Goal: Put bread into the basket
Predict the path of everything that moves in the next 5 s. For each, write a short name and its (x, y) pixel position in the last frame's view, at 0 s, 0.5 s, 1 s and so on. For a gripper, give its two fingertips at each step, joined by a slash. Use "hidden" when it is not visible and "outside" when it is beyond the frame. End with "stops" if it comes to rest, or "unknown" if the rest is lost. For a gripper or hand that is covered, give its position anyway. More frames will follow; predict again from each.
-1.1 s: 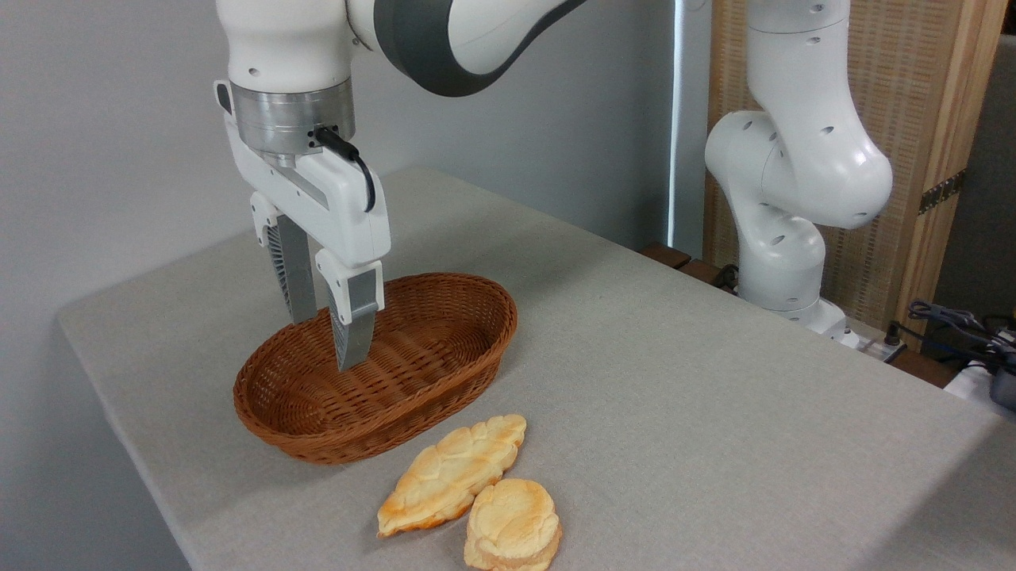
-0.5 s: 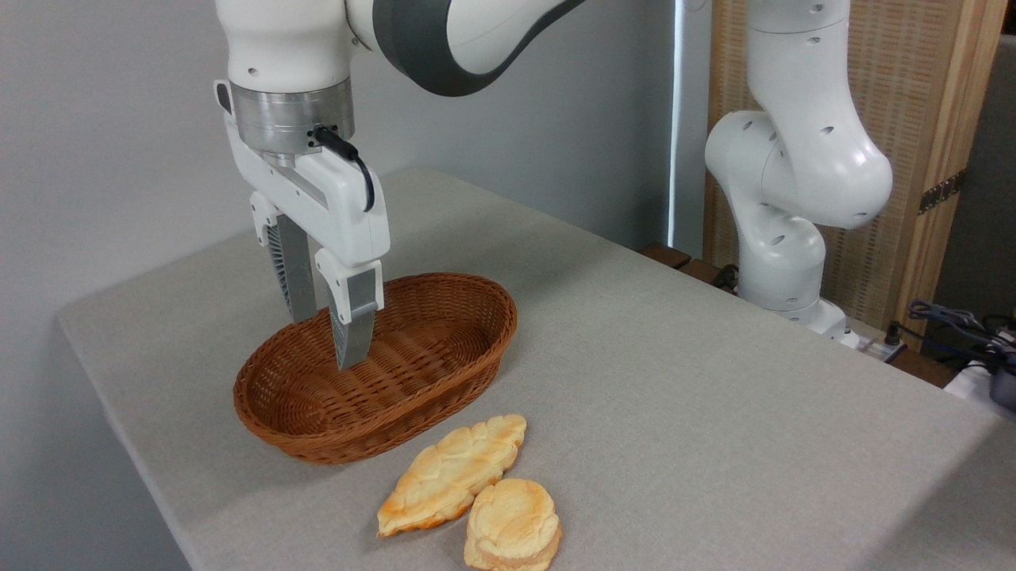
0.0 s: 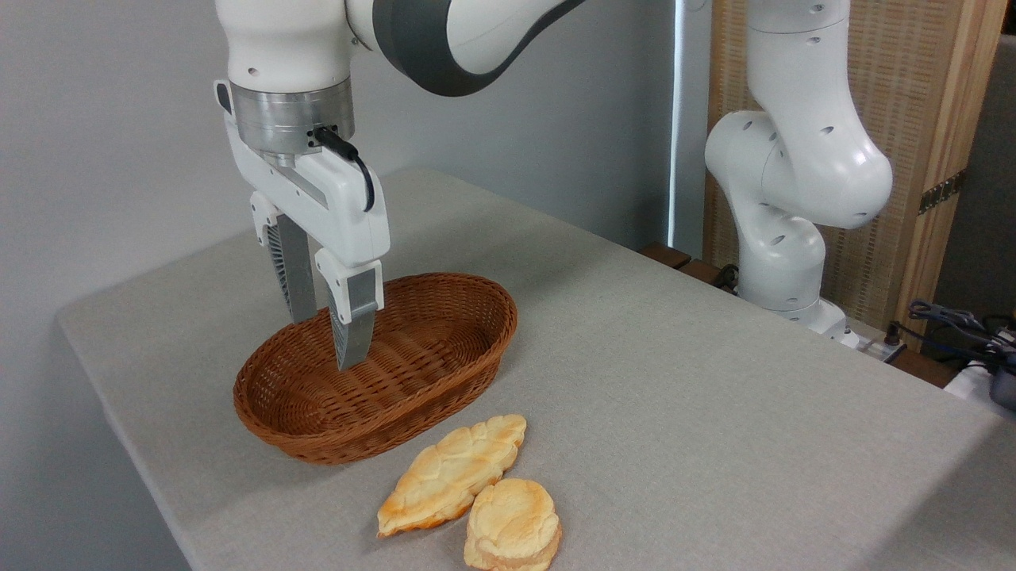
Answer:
round bread bun: (513, 528) (513, 528) (513, 528) (513, 528) (513, 528) (513, 528) (513, 528) (513, 529) (513, 530) (491, 514) (439, 474)
robot gripper: (305, 322)/(346, 368) (305, 322)/(346, 368) (305, 321)/(346, 367) (347, 351)/(396, 399) (399, 389)/(458, 439) (451, 427)/(521, 479) (468, 480)/(533, 537) (476, 504)/(536, 562) (477, 508)/(531, 566) (464, 493)/(508, 543) (424, 450)/(456, 490)

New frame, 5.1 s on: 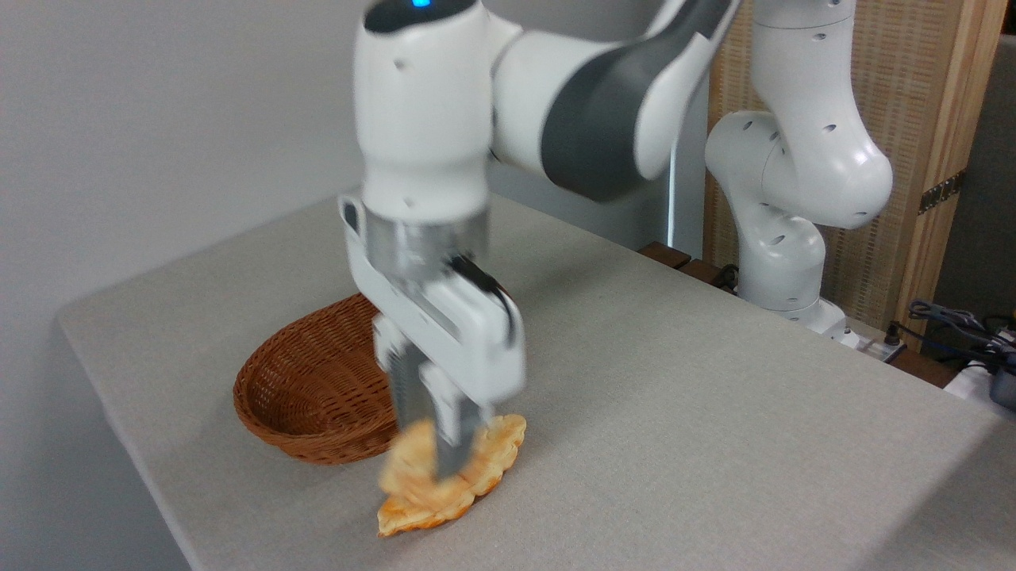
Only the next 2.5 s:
round bread bun: (429, 466) (358, 376) (341, 343) (346, 352) (350, 364) (355, 375)
robot gripper: (416, 441)/(446, 479) (346, 358)/(368, 390) (329, 327)/(348, 356) (324, 331)/(347, 364) (303, 331)/(337, 370) (282, 330)/(327, 376)

